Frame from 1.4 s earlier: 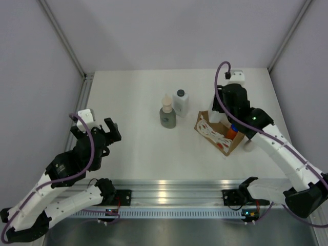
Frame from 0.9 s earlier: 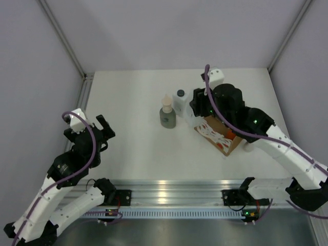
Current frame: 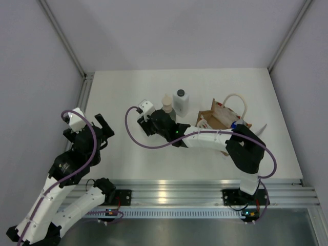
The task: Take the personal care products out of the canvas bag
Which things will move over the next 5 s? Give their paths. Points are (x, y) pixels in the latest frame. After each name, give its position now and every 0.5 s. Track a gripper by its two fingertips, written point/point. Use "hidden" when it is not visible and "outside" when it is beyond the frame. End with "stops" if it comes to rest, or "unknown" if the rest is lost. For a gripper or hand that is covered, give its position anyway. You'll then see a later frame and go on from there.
orange bottle with blue top: (233, 131) (233, 131) (233, 131) (233, 131) (233, 131) (233, 131) (233, 131) (233, 131) (232, 130) (231, 128) (228, 114)
robot's left gripper: (85, 132)/(105, 123) (87, 132)/(107, 123) (89, 132)/(109, 123) (103, 130)/(123, 126) (118, 132)/(137, 131) (121, 131)/(140, 131) (122, 131)/(141, 131) (122, 131)/(141, 131) (122, 131)/(141, 131) (122, 131)/(141, 131) (118, 130)/(138, 129)
robot's right gripper: (142, 125)/(148, 120) (139, 125)/(147, 117) (145, 104)/(163, 93) (223, 99)/(244, 103) (233, 119)/(246, 121) (230, 124)/(244, 124) (227, 127)/(242, 126) (230, 127)/(240, 127) (229, 126)/(239, 126) (228, 124)/(238, 124) (226, 110)/(238, 110)

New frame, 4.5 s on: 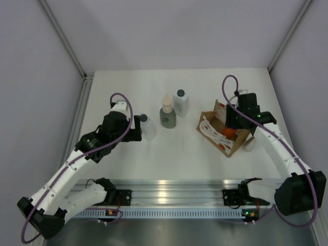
orange bottle with blue top: (231, 128) (228, 113) (203, 113) (180, 130) (179, 143) (174, 145) stops
robot's left gripper: (122, 131)/(141, 131) (118, 129)/(137, 129) (115, 129)/(135, 128) (114, 129)/(133, 128) (113, 129)/(133, 128) (113, 129)/(133, 127) (112, 129)/(132, 127) (106, 128)/(125, 125) (95, 128)/(115, 122) (90, 130)/(111, 123) (91, 130)/(112, 124)
robot's right gripper: (228, 124)/(238, 124) (226, 108)/(237, 108) (198, 105)/(209, 101) (172, 126)/(181, 119) (173, 141)/(181, 134) (169, 143)/(177, 137) (166, 141)/(179, 132) (190, 122)/(208, 115) (235, 125)/(256, 125) (250, 130)/(274, 133) (254, 133)/(279, 136)

